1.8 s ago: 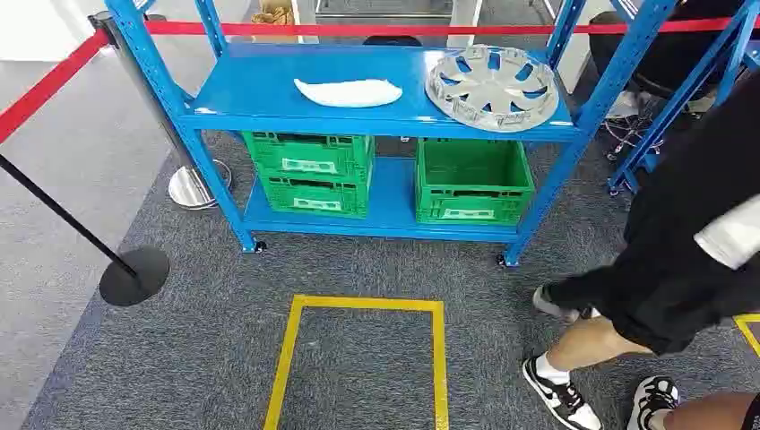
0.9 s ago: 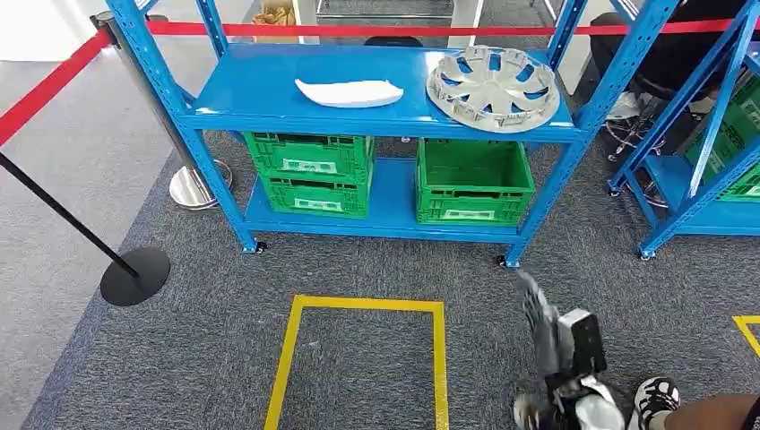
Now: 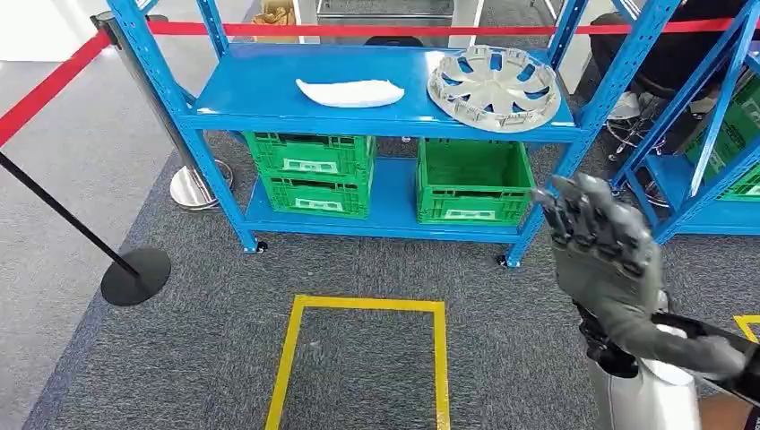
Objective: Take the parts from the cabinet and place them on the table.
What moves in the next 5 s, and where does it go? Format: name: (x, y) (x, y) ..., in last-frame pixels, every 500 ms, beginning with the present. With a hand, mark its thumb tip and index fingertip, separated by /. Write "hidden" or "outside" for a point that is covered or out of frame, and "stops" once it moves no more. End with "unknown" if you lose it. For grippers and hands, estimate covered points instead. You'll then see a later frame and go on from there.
grey plastic hubcap: (492, 87) (498, 95) (483, 93) (492, 100) (502, 107) (505, 114) (501, 124) (524, 143) (524, 157) (523, 170) (527, 182)
right robot hand: (732, 360)/(631, 216) (755, 410)/(704, 280) (755, 410)/(691, 278) (721, 388)/(624, 251) (686, 367)/(556, 224) (650, 347)/(510, 205) (603, 316)/(503, 190) (589, 292)/(537, 182) (553, 276)/(553, 185) (527, 266)/(560, 190) (513, 265)/(546, 193)

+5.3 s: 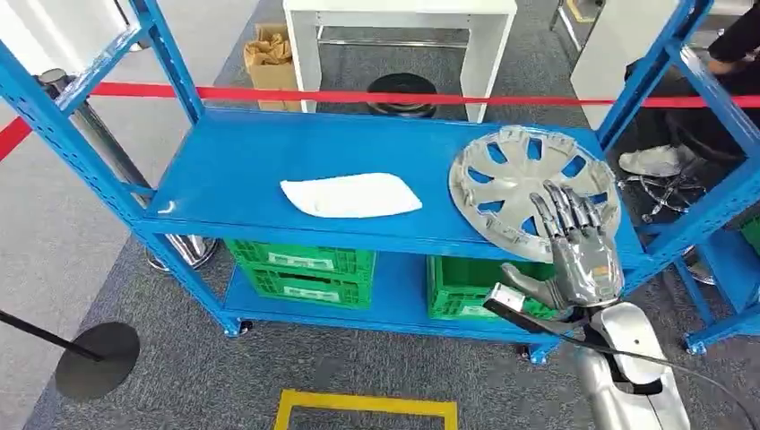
grey plastic hubcap: (534, 192) (532, 203) (532, 206) (533, 208) (533, 208) (533, 208) (535, 206) (549, 212) (566, 220) (556, 197) (546, 173)
right robot hand: (503, 266)/(532, 195) (501, 280)/(525, 209) (502, 296)/(522, 227) (505, 313)/(519, 246) (505, 304)/(505, 240) (500, 286)/(496, 231) (504, 275)/(500, 225) (518, 272)/(523, 236) (534, 271)/(550, 251) (540, 254)/(563, 244) (545, 238)/(577, 238)

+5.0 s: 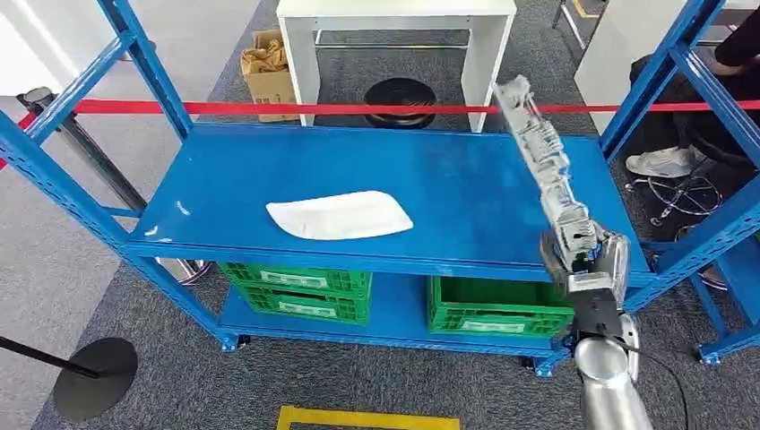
grey plastic hubcap: (546, 173) (473, 154) (387, 254) (385, 272) (383, 290) (384, 300) (393, 299) (395, 303) (390, 311) (354, 329) (330, 344)
right robot hand: (545, 238)/(577, 238) (541, 284)/(568, 252) (551, 335)/(511, 276) (547, 348)/(513, 290) (542, 361)/(515, 305) (548, 361)/(517, 304) (563, 355)/(525, 296) (561, 358)/(524, 301) (549, 363)/(515, 311) (530, 365)/(505, 329) (522, 367)/(504, 342)

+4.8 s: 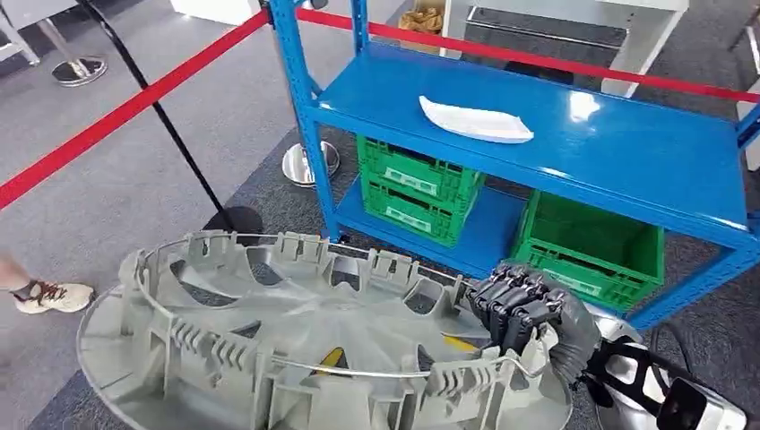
grey plastic hubcap: (328, 341) (334, 348) (341, 350) (348, 344) (356, 339) (366, 333) (361, 330) (354, 327) (359, 319) (363, 314) (366, 319)
right robot hand: (518, 366)/(499, 340) (528, 369)/(512, 344) (534, 370)/(521, 345) (534, 368)/(522, 340) (534, 366)/(524, 335) (538, 361)/(530, 329) (526, 355)/(517, 326) (517, 355)/(505, 327) (519, 347)/(507, 321) (524, 344)/(512, 317) (529, 349)/(517, 322)

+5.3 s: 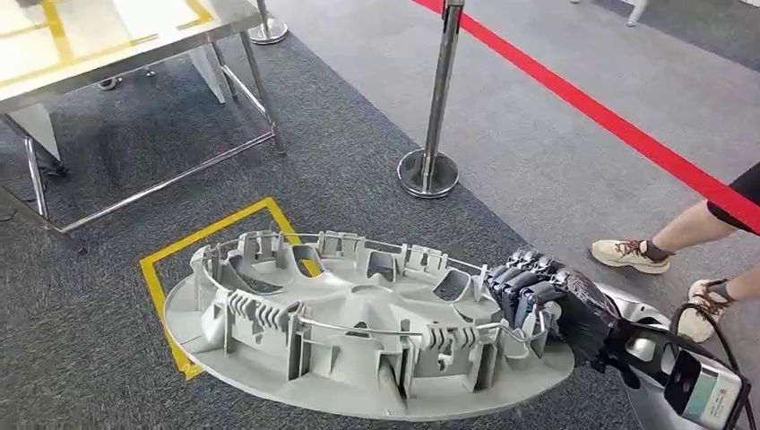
grey plastic hubcap: (368, 323) (373, 322) (375, 320) (368, 319) (359, 314) (351, 310) (343, 311) (340, 308) (337, 304) (331, 304) (330, 299)
right robot hand: (532, 353)/(520, 325) (537, 351)/(524, 325) (540, 350)/(527, 324) (538, 347)/(525, 319) (533, 342)/(519, 312) (526, 339)/(512, 309) (520, 339)/(506, 309) (519, 335)/(507, 304) (517, 332)/(504, 301) (509, 332)/(496, 301) (508, 328)/(495, 298)

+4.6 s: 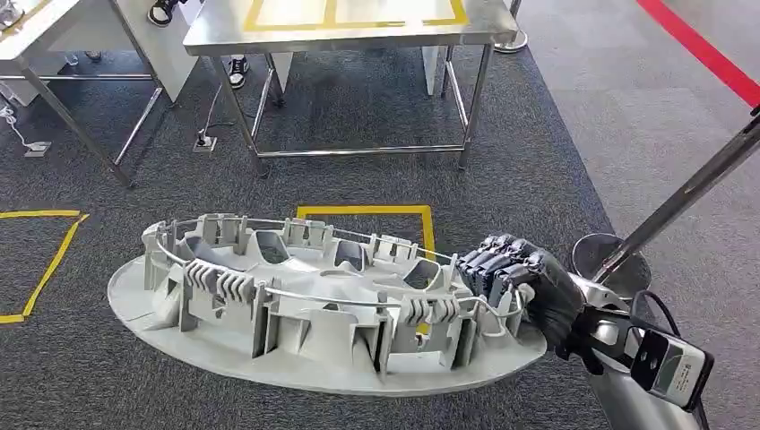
grey plastic hubcap: (328, 305) (331, 297) (330, 294) (332, 292) (335, 288) (334, 287) (324, 291) (319, 296) (322, 294) (323, 295) (310, 299)

